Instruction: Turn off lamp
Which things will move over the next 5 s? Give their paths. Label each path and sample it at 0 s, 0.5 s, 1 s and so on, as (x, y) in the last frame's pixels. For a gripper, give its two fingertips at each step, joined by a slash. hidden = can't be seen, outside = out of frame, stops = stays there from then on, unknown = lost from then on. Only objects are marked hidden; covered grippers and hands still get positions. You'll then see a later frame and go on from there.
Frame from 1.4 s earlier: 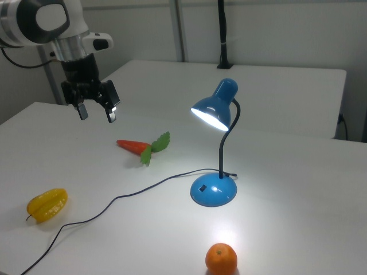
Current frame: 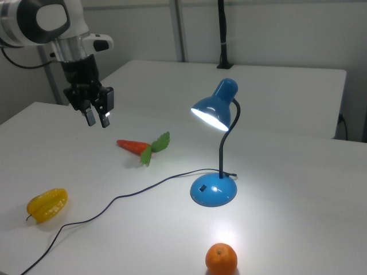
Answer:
black two-finger gripper: (92, 124)/(105, 126) (101, 135)/(109, 136) (110, 145)/(113, 146) (133, 165)/(136, 165) (160, 186)/(163, 186) (182, 191)/(184, 191) (193, 189)/(196, 189) (197, 189)/(199, 189) (201, 189)/(203, 189) (186, 184)/(188, 185) (168, 179)/(170, 180)

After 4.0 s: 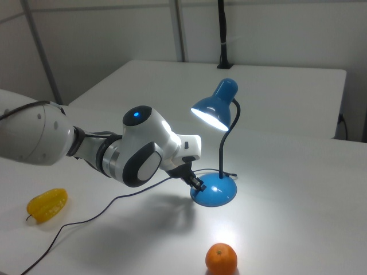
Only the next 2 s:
black two-finger gripper: (201, 188)/(204, 189) (184, 184)/(186, 184) (167, 179)/(169, 179) (141, 159)/(143, 160) (108, 128)/(111, 129)

